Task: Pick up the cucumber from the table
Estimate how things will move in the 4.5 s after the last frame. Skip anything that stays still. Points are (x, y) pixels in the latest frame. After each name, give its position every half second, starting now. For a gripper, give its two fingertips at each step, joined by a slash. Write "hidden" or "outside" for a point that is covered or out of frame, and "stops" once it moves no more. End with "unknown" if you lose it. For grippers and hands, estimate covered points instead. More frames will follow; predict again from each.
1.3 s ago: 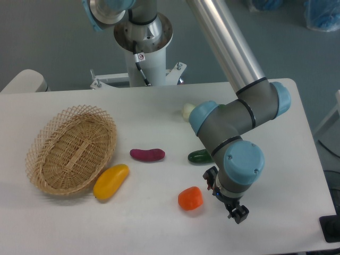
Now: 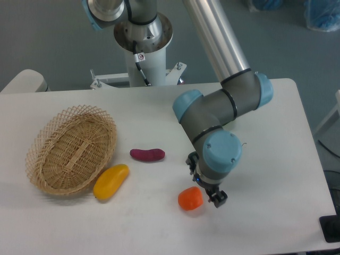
dark green cucumber: hidden (214, 154) (214, 154) (214, 154) (214, 154) (220, 157) (233, 170) (237, 193) (240, 201) (237, 203)
gripper: (210, 198)/(193, 173) (199, 188)/(184, 163) (215, 177)/(203, 152) (213, 168)/(201, 145) (206, 161)/(202, 153) (216, 162)/(213, 157) (228, 176)/(225, 171) (232, 203)/(228, 198) (235, 208)/(231, 203) (232, 210)/(228, 205)

